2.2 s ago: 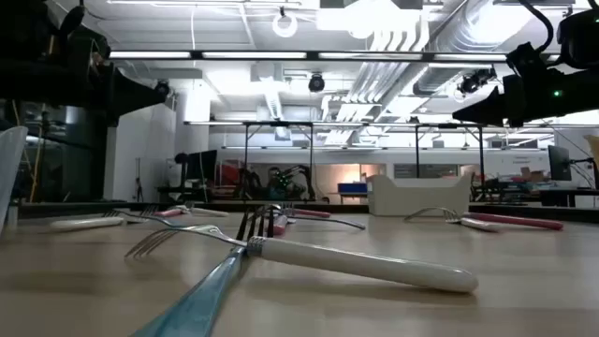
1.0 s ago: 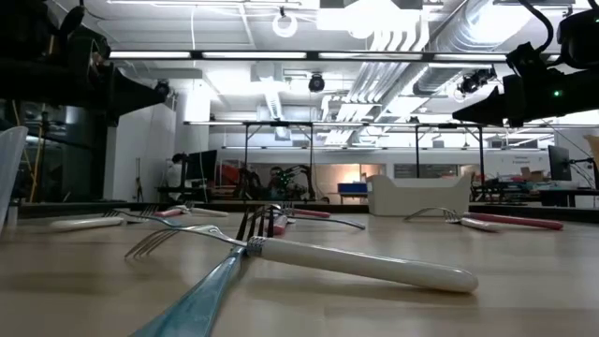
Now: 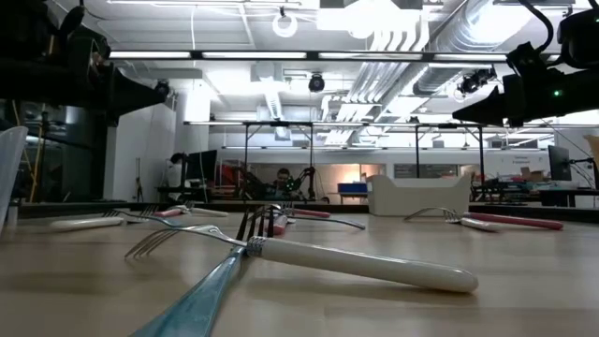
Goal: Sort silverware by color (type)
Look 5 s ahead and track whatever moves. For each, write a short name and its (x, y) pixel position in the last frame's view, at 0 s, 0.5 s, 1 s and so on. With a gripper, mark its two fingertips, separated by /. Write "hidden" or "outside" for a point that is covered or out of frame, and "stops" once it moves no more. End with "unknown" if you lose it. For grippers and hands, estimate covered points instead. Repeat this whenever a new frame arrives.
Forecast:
robot's left gripper: (165, 98)/(165, 98) (165, 89)/(165, 89) (165, 89)/(165, 89) (165, 89)/(165, 89) (165, 81)/(165, 81) (165, 72)/(165, 72) stops
robot's right gripper: (454, 117)/(454, 117) (455, 81)/(455, 81) (451, 57)/(451, 58) (413, 54)/(413, 60) (361, 91)/(363, 99) (330, 148)/(337, 153) (291, 184)/(302, 188) (301, 218)/(308, 219) (292, 206)/(299, 207) (293, 211)/(300, 212) (290, 211)/(303, 212)

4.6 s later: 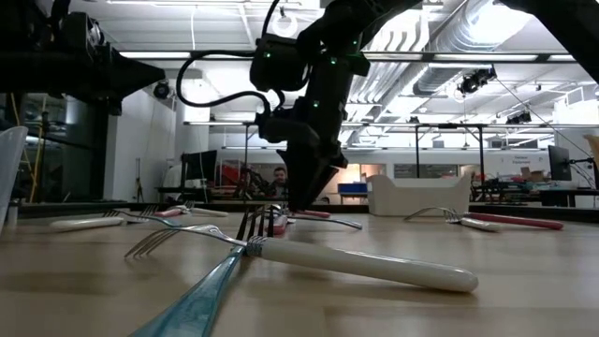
all-metal fork: (314, 219) (319, 219) (325, 215) (347, 175) (427, 61) hidden hidden hidden hidden hidden hidden
robot's left gripper: (165, 74)/(165, 74) (165, 74)/(165, 74) (165, 74)/(165, 74) (165, 75)/(165, 75) (165, 75)/(165, 75) (165, 74)/(165, 74) (164, 70)/(164, 70) (164, 70)/(164, 70) (164, 70)/(164, 70) (164, 65)/(164, 65) (163, 59)/(163, 59)
robot's right gripper: (292, 211)/(300, 211) (291, 213)/(303, 213) (303, 228)/(306, 228) (326, 194)/(326, 194) (423, 62)/(423, 63) outside outside outside outside outside (466, 108)/(466, 108)

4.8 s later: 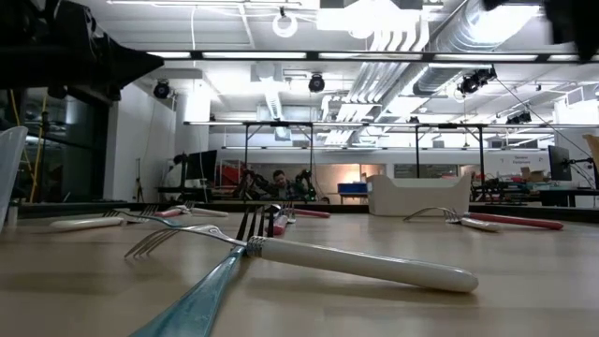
pink-handled fork: (297, 212) (297, 212) (297, 212) (297, 212) (297, 212) (297, 212) (286, 193) (257, 167) (251, 119) (247, 70) (249, 55)
robot's left gripper: (163, 60)/(163, 60) (169, 69)/(169, 69) (180, 92)/(180, 92) (185, 107)/(185, 107) (185, 114)/(185, 114) (186, 110)/(186, 110) (187, 109)/(187, 109) (195, 117)/(195, 117) (211, 110)/(212, 106) (254, 74)/(255, 62) (256, 60)/(255, 49)
robot's right gripper: (570, 71)/(570, 72) (355, 121)/(355, 121) (295, 143)/(295, 143) (303, 190)/(311, 191) (311, 212)/(319, 212) (318, 221)/(322, 220) (312, 194)/(315, 195) (279, 176)/(282, 177) (267, 138)/(269, 143) (256, 97)/(257, 103) (256, 86)/(256, 92)

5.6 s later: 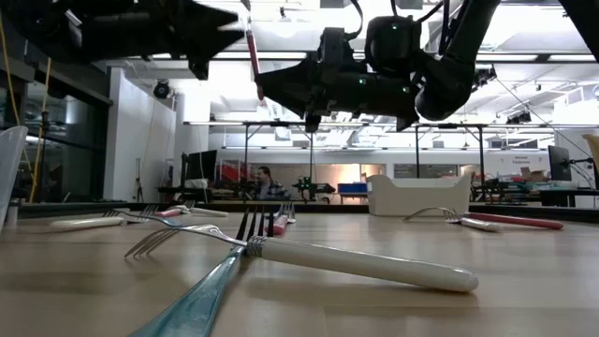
pink-handled fork: (251, 45) (251, 44) (251, 42) (234, 40) (212, 39) hidden hidden hidden hidden hidden hidden
robot's left gripper: (244, 31)/(239, 17) (256, 32)/(254, 18) (266, 19)/(264, 10) (263, 17)/(263, 15) (237, 19)/(236, 17) outside outside outside outside outside (63, 71)/(63, 71)
robot's right gripper: (257, 79)/(257, 85) (257, 79)/(257, 85) (256, 79)/(256, 84) (256, 77)/(256, 90) (274, 97)/(275, 102) (314, 118)/(314, 118) (317, 123)/(317, 123) (317, 121)/(317, 121) (317, 120)/(317, 120) (316, 102)/(316, 102) (311, 102)/(311, 102)

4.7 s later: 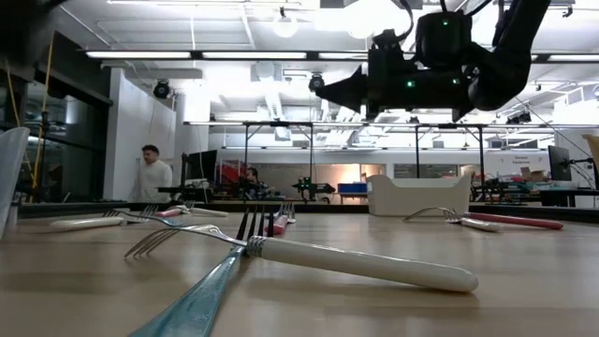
white-handled fork: (197, 211) (197, 211) (197, 211) (197, 211) (197, 211) (199, 211) (196, 212) (190, 212) (185, 214) (183, 214) (192, 211)
robot's left gripper: outside (127, 103)/(127, 103) (184, 167)/(184, 166) (214, 177)/(211, 177) (211, 202)/(204, 204) (208, 207)/(201, 210) (208, 209)/(206, 210) (220, 189)/(220, 189) (167, 201)/(158, 201) (179, 211)/(168, 212) (174, 212)/(174, 212)
robot's right gripper: (316, 93)/(316, 93) (308, 112)/(308, 112) (312, 129)/(312, 129) (314, 137)/(314, 137) (314, 138)/(314, 138) (314, 138)/(314, 138) (313, 138)/(313, 138) (316, 144)/(316, 144) stops

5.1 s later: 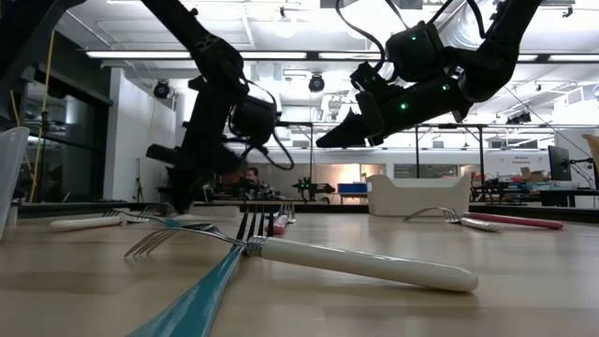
white-handled fork: (194, 210) (240, 169) (274, 137) (288, 113) (306, 103) (356, 114) (411, 155) (411, 181) hidden hidden hidden
robot's left gripper: (181, 210)/(181, 210) (234, 175)/(234, 175) (275, 143)/(275, 143) (290, 118)/(290, 118) (294, 113)/(293, 110) (298, 110)/(298, 106) (291, 101)/(291, 98) (281, 111)/(282, 109) (281, 111)/(281, 109) (281, 113)/(281, 111) (285, 107)/(285, 104)
robot's right gripper: (316, 144)/(316, 144) (315, 141)/(315, 141) (294, 100)/(298, 113) (282, 75)/(285, 86) (284, 72)/(284, 74) (342, 100)/(343, 101) (391, 157)/(391, 157) (395, 182)/(396, 182) (396, 181)/(400, 180) (361, 150)/(362, 149) (346, 136)/(346, 137)

